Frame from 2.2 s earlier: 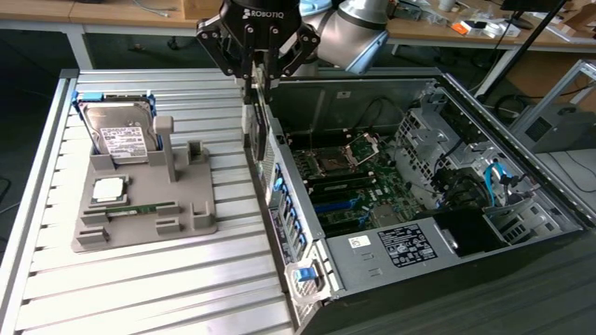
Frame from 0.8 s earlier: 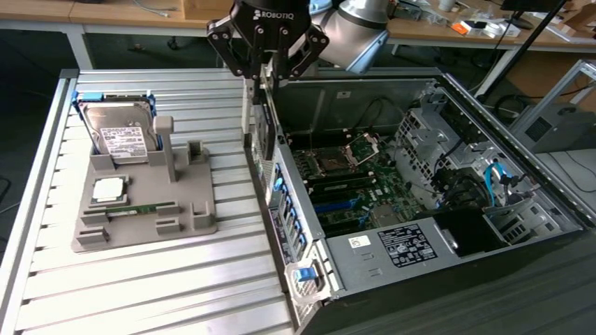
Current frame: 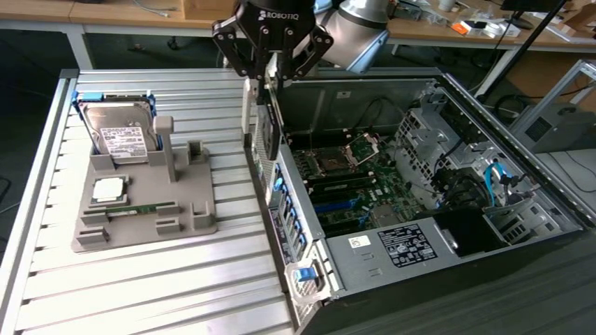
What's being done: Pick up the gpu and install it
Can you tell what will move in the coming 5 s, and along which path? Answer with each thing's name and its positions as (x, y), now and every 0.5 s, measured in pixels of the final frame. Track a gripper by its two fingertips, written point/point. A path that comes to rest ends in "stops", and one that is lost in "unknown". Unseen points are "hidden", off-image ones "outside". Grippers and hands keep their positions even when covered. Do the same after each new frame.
graphics card: (269, 117) (273, 117) (276, 117) (278, 117) (280, 117) (283, 117) (285, 117) (287, 117) (289, 117) stops
gripper: (274, 100)/(261, 100) (277, 100)/(264, 100) (279, 100)/(267, 100) (281, 100)/(269, 100) (284, 100)/(271, 100) (286, 100)/(273, 100) (288, 100)/(276, 100) (291, 100)/(278, 100) (293, 100)/(280, 100) stops

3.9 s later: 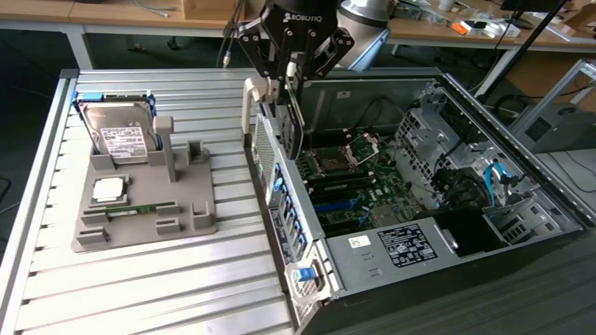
graphics card: (289, 117) (291, 117) (293, 117) (295, 117) (297, 117) (300, 117) (302, 117) (304, 117) (307, 117) (310, 118) (313, 118)
gripper: (292, 100)/(280, 100) (294, 100)/(282, 100) (296, 100)/(284, 100) (299, 100)/(286, 100) (301, 100)/(289, 100) (303, 100)/(291, 101) (306, 100)/(294, 101) (308, 100)/(296, 101) (311, 100)/(299, 101) (313, 101)/(301, 101) (316, 100)/(304, 101)

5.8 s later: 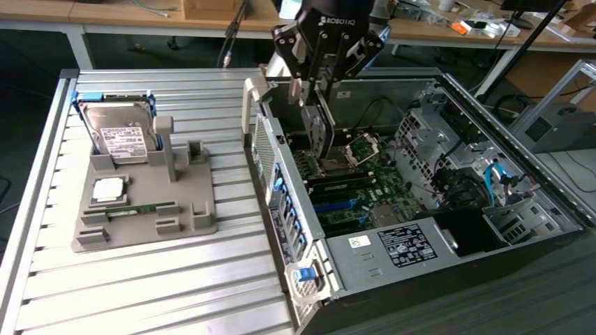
graphics card: (316, 118) (318, 118) (320, 120) (322, 122) (324, 125) (326, 127) (328, 130) (331, 132) (334, 134) (337, 136) (339, 138)
gripper: (319, 101)/(307, 101) (321, 102)/(309, 102) (323, 103)/(311, 104) (325, 106)/(314, 106) (328, 109)/(316, 109) (330, 111)/(319, 111) (332, 114)/(321, 114) (335, 116)/(324, 117) (338, 119)/(327, 119) (341, 121)/(330, 122) (343, 123)/(332, 124)

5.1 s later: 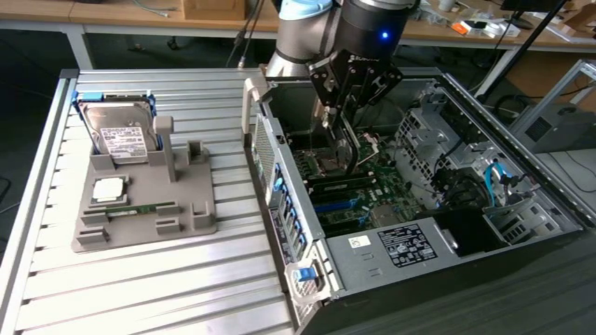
graphics card: (340, 139) (342, 140) (343, 142) (345, 144) (346, 145) (348, 146) (349, 148) (351, 149) (354, 150) (358, 150) (361, 150)
gripper: (343, 124)/(333, 124) (346, 127)/(335, 127) (347, 129)/(337, 129) (349, 131)/(339, 131) (351, 133)/(341, 133) (352, 135)/(342, 135) (354, 137)/(344, 137) (355, 139)/(346, 139) (358, 140)/(349, 140) (362, 140)/(352, 140) (366, 140)/(357, 141)

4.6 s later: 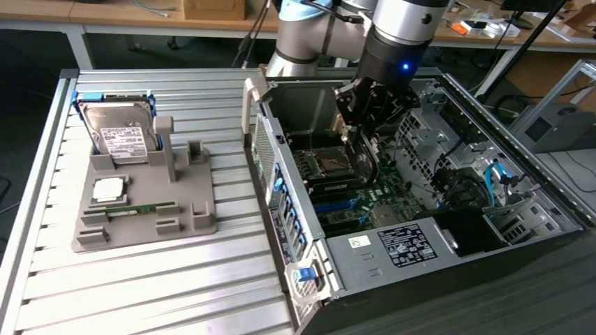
gripper: (362, 140)/(353, 140) (367, 140)/(358, 141) (370, 141)/(361, 141) stops

